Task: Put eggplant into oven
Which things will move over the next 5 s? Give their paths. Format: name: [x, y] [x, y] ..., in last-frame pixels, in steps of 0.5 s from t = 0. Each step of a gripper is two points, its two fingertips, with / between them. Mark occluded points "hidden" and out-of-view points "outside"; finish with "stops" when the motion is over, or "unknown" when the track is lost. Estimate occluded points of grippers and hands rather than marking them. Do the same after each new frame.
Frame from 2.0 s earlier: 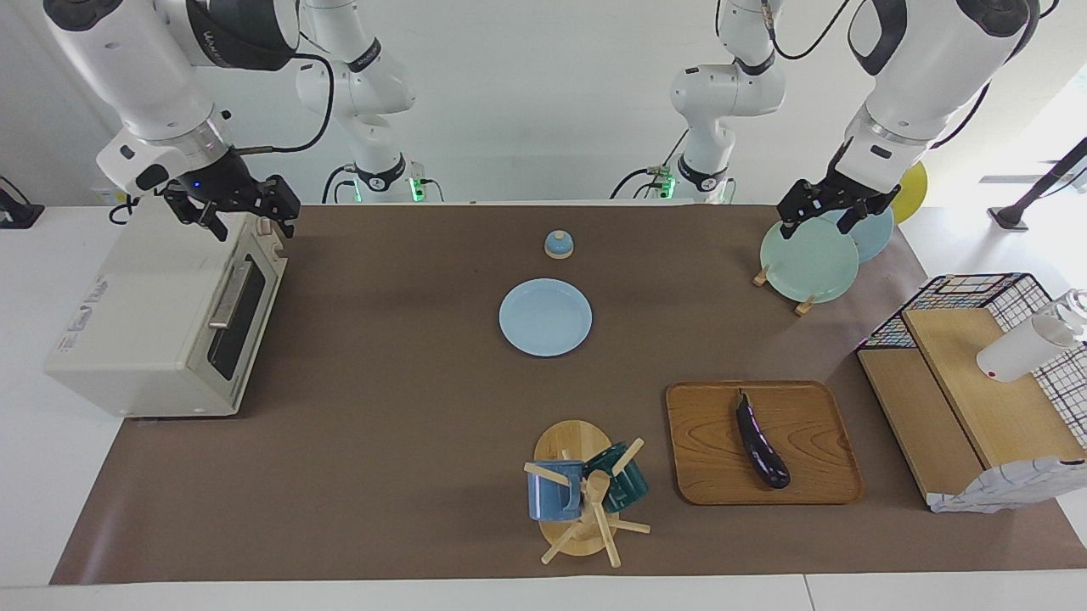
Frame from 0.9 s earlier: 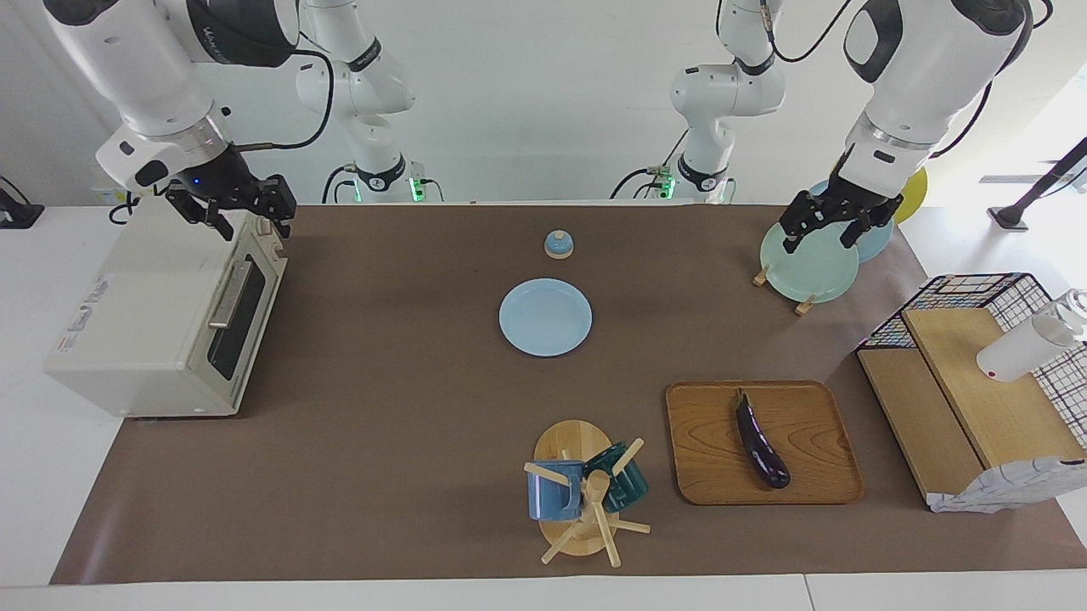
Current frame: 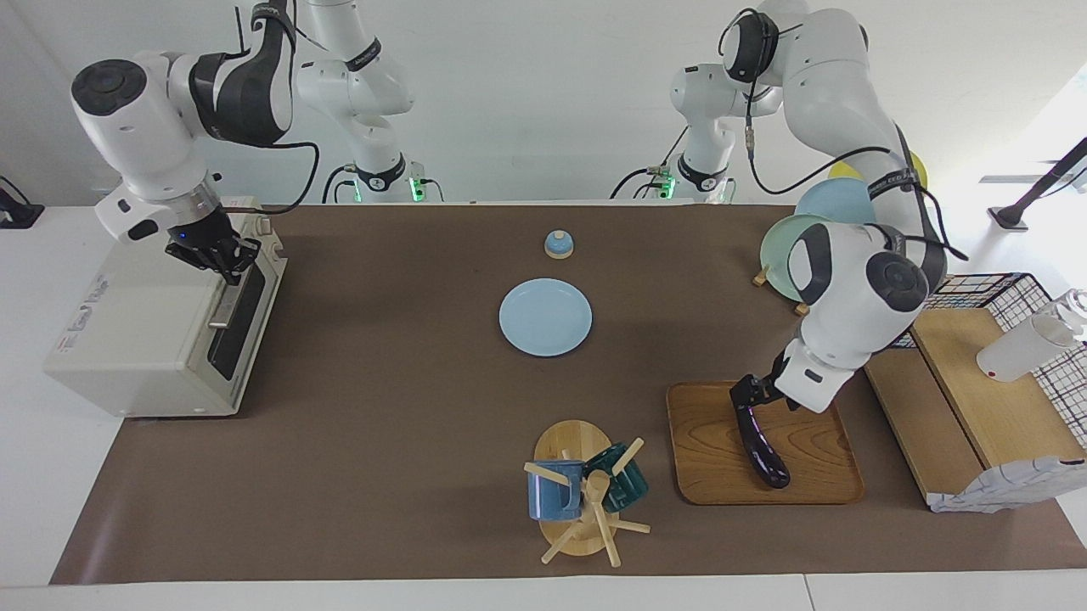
purple eggplant: [761, 441] [761, 441] [761, 441] [761, 441] [771, 436] [707, 344] [601, 309] [560, 309] [552, 314] stops
oven door with glass window: [245, 317] [245, 317] [247, 319] [255, 324] [282, 337] [295, 343] stops
robot's left gripper: [742, 415]/[791, 410] [741, 454]/[789, 449] [739, 458]/[787, 454] [742, 458]/[773, 456] [755, 447]/[775, 445] [701, 359]/[720, 354] [584, 318]/[603, 317] [545, 316]/[562, 317] [538, 324]/[555, 324] [527, 323]/[566, 324] [584, 324]/[631, 322]
robot's right gripper: [232, 282]/[232, 282] [228, 291]/[228, 291] [238, 295]/[239, 295] [278, 307]/[278, 307] [329, 338]/[330, 338] [343, 352]/[343, 352] [364, 356]/[365, 356] [361, 358]/[386, 356] [347, 351]/[396, 346] [346, 348]/[395, 344] [358, 340]/[409, 333]

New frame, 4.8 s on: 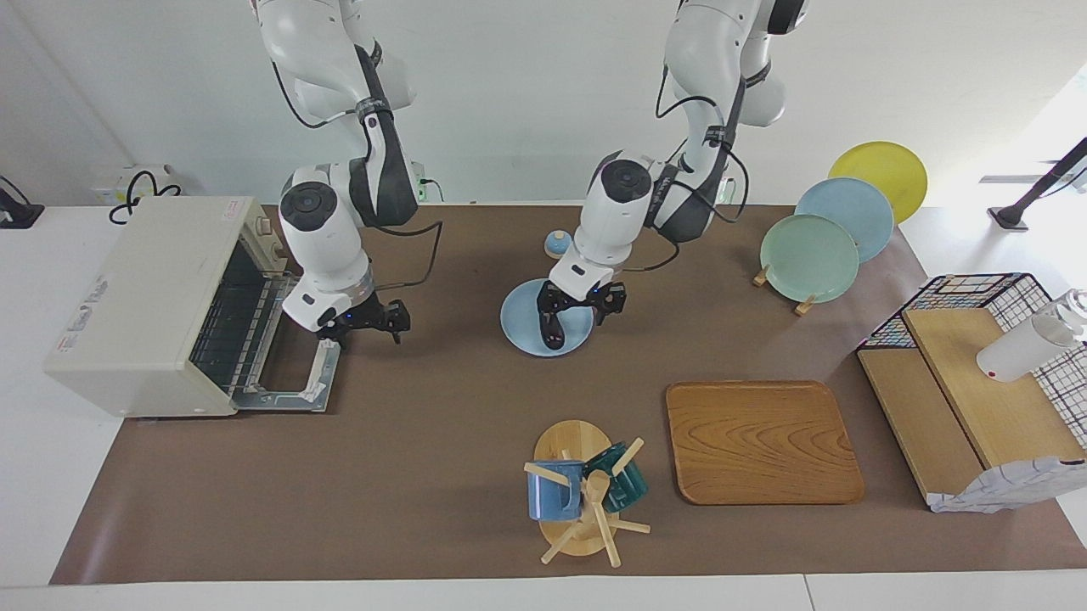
purple eggplant: [552, 316] [552, 316] [552, 316] [552, 316] [552, 316] [541, 319] [468, 320] [334, 324] [261, 331] [229, 338] [223, 341]
light blue plate: [545, 317] [545, 317] [545, 317] [545, 317] [545, 317] [539, 320] [479, 317] [362, 312] [287, 316] [246, 323] [240, 328]
robot's left gripper: [553, 326]/[599, 325] [666, 320]/[715, 320] [771, 284]/[824, 283] [780, 250]/[834, 248] [789, 242]/[845, 240] stops
robot's right gripper: [346, 346]/[396, 340] [418, 326]/[470, 319] [559, 308]/[606, 304] [587, 317]/[628, 315] [586, 324]/[602, 323] [587, 318]/[588, 318] [534, 317]/[535, 317] [378, 314]/[380, 314] [313, 301]/[315, 300] [296, 306]/[297, 306] [280, 309]/[291, 307]

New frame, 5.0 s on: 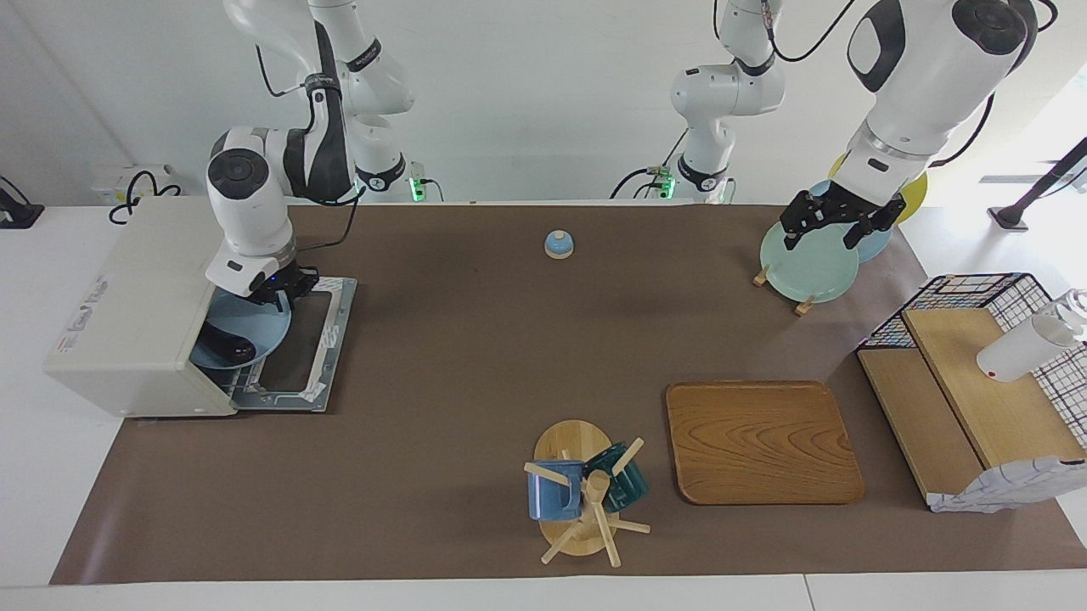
light blue plate: [239, 328] [242, 326] [243, 326] [243, 326] [243, 326] [238, 324] [231, 322] [215, 323] [202, 324] stops
oven door with glass window: [296, 343] [296, 343] [296, 343] [296, 343] [296, 343] [292, 340] [285, 336] [263, 326] [245, 317] stops
robot's right gripper: [280, 309]/[290, 307] [291, 310]/[314, 305] [369, 326]/[369, 326] [359, 339]/[360, 339] [349, 338]/[349, 338] [347, 338]/[347, 338] [328, 330]/[328, 330] [263, 302]/[264, 302] [233, 295]/[234, 295] [238, 256]/[252, 253] [227, 247]/[287, 238]

